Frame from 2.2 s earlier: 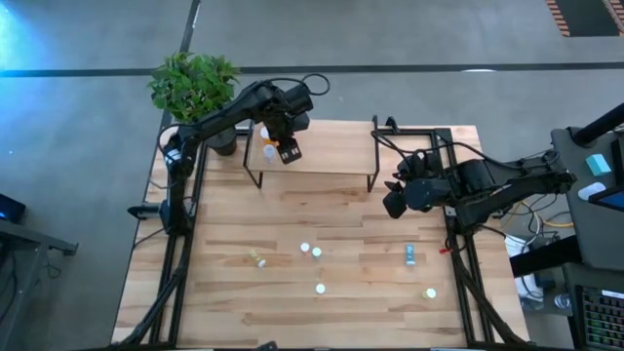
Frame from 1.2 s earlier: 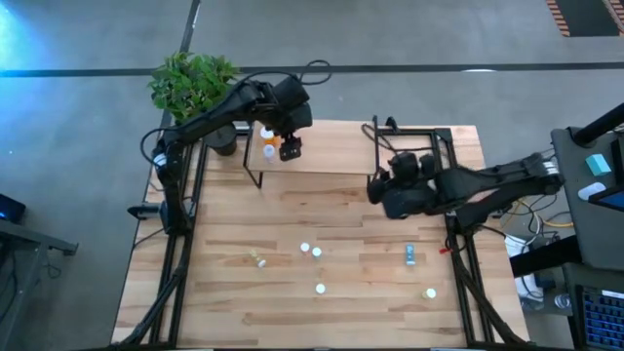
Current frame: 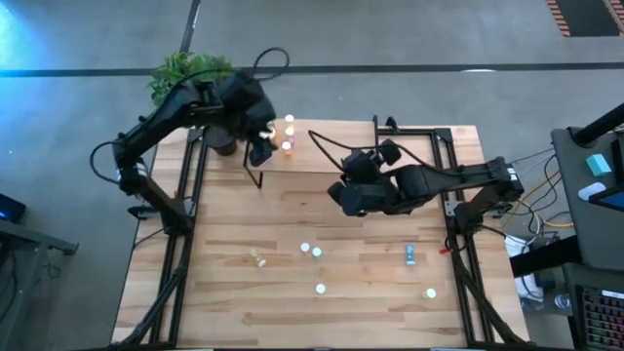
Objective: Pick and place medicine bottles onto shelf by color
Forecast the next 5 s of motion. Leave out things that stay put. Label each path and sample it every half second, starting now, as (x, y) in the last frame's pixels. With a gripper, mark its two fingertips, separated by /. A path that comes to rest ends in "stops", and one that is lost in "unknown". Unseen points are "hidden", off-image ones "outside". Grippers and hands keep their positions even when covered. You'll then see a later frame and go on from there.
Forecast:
pink bottle with white cap: (305, 249) (305, 249) (305, 249) (305, 249) (305, 248) (305, 248) (305, 248) (312, 196) (318, 144) hidden hidden
robot's left gripper: (273, 132)/(279, 146) (257, 215)/(261, 228) (270, 270)/(271, 286) (307, 239)/(307, 255) (306, 239)/(305, 254) (307, 239)/(307, 252) (307, 239)/(307, 248) (311, 218)/(311, 225) (318, 139)/(320, 145) (307, 117)/(309, 123) (302, 116)/(304, 121)
robot's right gripper: (344, 158)/(353, 152) (350, 189)/(357, 180) (344, 198)/(351, 189) (365, 203)/(372, 195) (369, 203)/(376, 194) (372, 198)/(379, 189) (373, 197)/(380, 188) (374, 197)/(381, 188) (378, 185)/(386, 177) (379, 176)/(388, 169) (380, 175)/(388, 168)

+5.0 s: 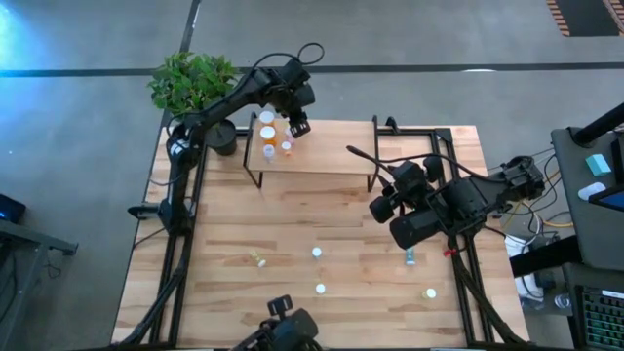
gray-green bottle with white cap: (317, 253) (317, 253) (317, 253) (317, 253) (317, 253) (317, 253) (317, 253) (317, 253) (317, 252) (317, 243) (317, 197)
robot's left gripper: (302, 116)/(304, 121) (302, 114)/(307, 124) (306, 95)/(312, 108) (318, 137)/(323, 152) (316, 222)/(319, 237) (318, 238)/(320, 252) (316, 242)/(316, 257) (321, 241)/(321, 255) (319, 243)/(319, 253) (319, 244)/(319, 251) (319, 191)/(321, 197)
robot's right gripper: (380, 175)/(388, 168) (380, 175)/(388, 168) (380, 174)/(388, 167) (380, 176)/(388, 168) (381, 184)/(388, 175) (382, 191)/(388, 182) (382, 190)/(388, 181) stops

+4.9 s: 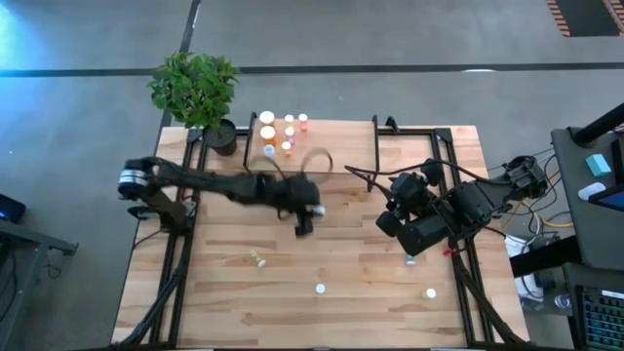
gray-green bottle with white cap: (319, 214) (309, 133) (306, 137) stops
robot's left gripper: (322, 209)/(323, 216) (310, 128)/(313, 134) (306, 133)/(309, 139) (303, 128)/(306, 134) (304, 130)/(306, 136) (303, 119)/(310, 133) (289, 152)/(296, 167) (260, 231)/(265, 249) (303, 266)/(302, 285) (328, 279)/(326, 297) (325, 278)/(322, 296)
robot's right gripper: (382, 188)/(389, 180) (384, 176)/(392, 168) (386, 172)/(394, 165) (388, 167)/(396, 159) (388, 167)/(396, 159) (388, 167)/(396, 160) (387, 167)/(395, 159) (376, 184)/(384, 177) (367, 209)/(373, 201) (377, 225)/(382, 216) (380, 227)/(386, 218)

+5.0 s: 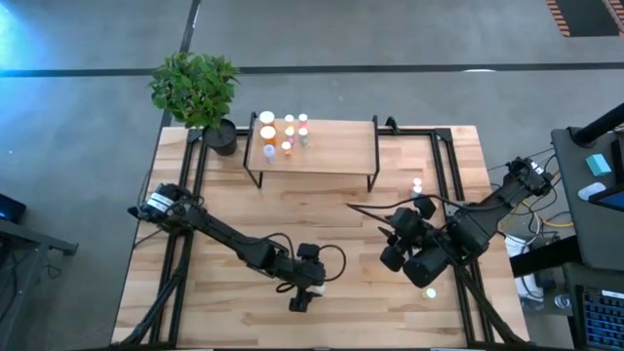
amber bottle with white cap: (320, 290) (319, 290) (319, 290) (319, 281) (318, 234) (305, 163) (304, 153) stops
robot's left gripper: (325, 278)/(322, 296) (324, 280)/(322, 294) (323, 281)/(321, 293) (324, 281)/(323, 289) (322, 229)/(322, 236) (308, 154)/(310, 160) (305, 145)/(307, 152) (304, 145)/(307, 152) (304, 129)/(310, 143) (275, 200)/(274, 217) (268, 249)/(259, 264)
robot's right gripper: (380, 227)/(386, 218) (382, 226)/(387, 217) (382, 226)/(387, 217) (382, 226)/(387, 217) (386, 216)/(393, 208) (387, 204)/(395, 197) (394, 195)/(401, 189) (395, 194)/(402, 187) (395, 195)/(402, 188) (394, 200)/(401, 192) (386, 216)/(392, 209)

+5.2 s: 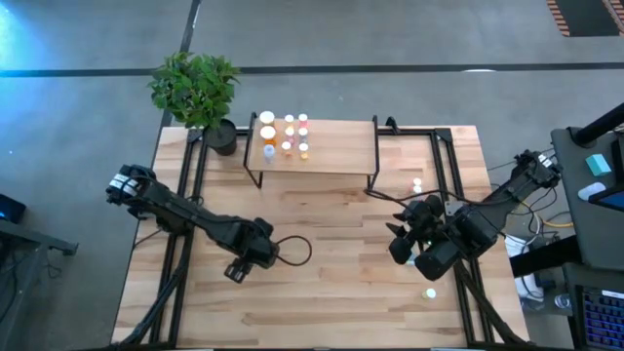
pale yellow bottle with white cap: hidden hidden hidden hidden (315, 215) (318, 207) (318, 205) (325, 208) (331, 212) stops
robot's left gripper: (262, 250)/(253, 264) (261, 252)/(254, 264) (259, 256)/(258, 261) (286, 245)/(286, 251) (321, 212)/(320, 219) (326, 207)/(324, 213) (326, 204)/(324, 211) (325, 200)/(323, 215) (332, 205)/(330, 224) (330, 194)/(329, 213) (334, 198)/(332, 213)
robot's right gripper: (387, 222)/(393, 215) (387, 227)/(392, 220) (384, 227)/(390, 220) (353, 248)/(358, 240) (326, 246)/(329, 237) (313, 227)/(320, 209) (310, 221)/(314, 210) (320, 215)/(323, 209) (332, 220)/(334, 213) (333, 218)/(335, 211) (333, 214)/(336, 207)

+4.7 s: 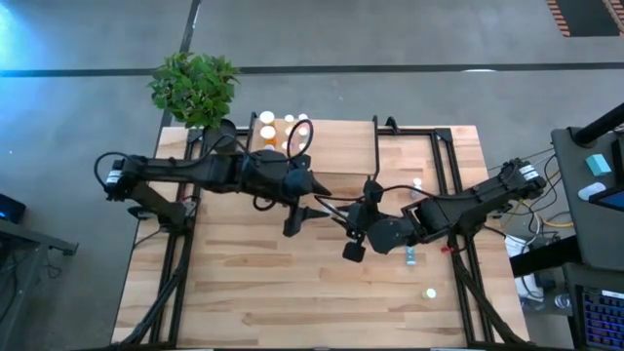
pale yellow bottle with white cap: (331, 211) (331, 209) (331, 208) (331, 207) (331, 207) (333, 204) (333, 183) (325, 117) (322, 120) (318, 123) (316, 125)
robot's left gripper: (331, 196)/(330, 214) (334, 197)/(333, 211) (334, 196)/(334, 210) (335, 196)/(334, 210) (335, 196)/(334, 210) (334, 199)/(334, 207) (333, 178)/(334, 186) (326, 112)/(328, 119) (325, 112)/(326, 118) (319, 117)/(320, 124) (318, 119)/(319, 125)
robot's right gripper: (333, 216)/(335, 209) (333, 214)/(336, 207) (333, 214)/(336, 207) (334, 213)/(337, 206) (334, 214)/(337, 207) (334, 214)/(337, 207) (346, 201)/(354, 189) (358, 181)/(373, 166) stops

